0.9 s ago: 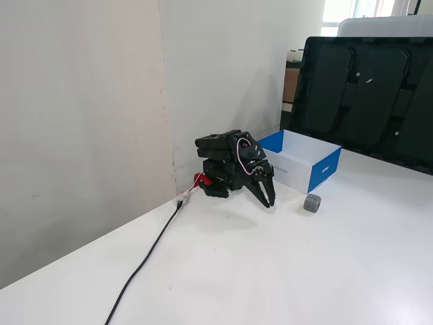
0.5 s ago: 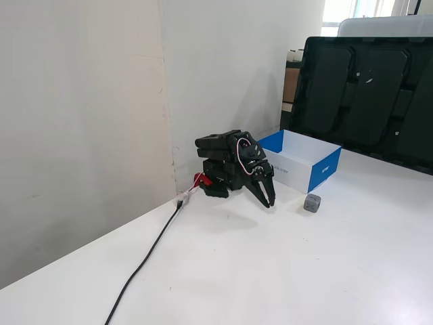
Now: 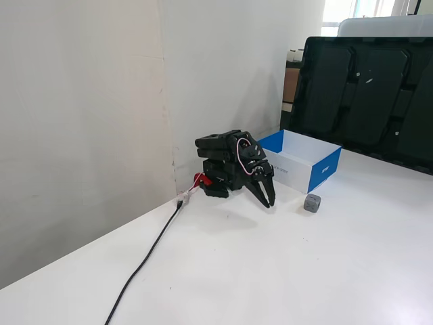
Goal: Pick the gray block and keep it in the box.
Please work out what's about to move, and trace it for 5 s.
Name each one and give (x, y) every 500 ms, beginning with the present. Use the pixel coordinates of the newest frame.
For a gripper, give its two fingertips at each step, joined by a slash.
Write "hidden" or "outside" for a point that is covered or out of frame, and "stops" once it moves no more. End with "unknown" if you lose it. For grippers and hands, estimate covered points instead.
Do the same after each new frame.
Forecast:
gray block: (312, 203) (312, 203) (312, 203) (312, 203) (312, 203) (311, 201) (311, 179) (305, 145) (296, 141) hidden hidden
black robot gripper: (269, 207)/(273, 206) (275, 200)/(279, 198) (288, 171)/(293, 167) (297, 160)/(315, 154) (301, 180)/(328, 180) (301, 195)/(322, 198) (303, 185)/(320, 187) (300, 153)/(316, 150) (296, 152)/(307, 148) (301, 166)/(307, 164) (283, 188)/(287, 186)

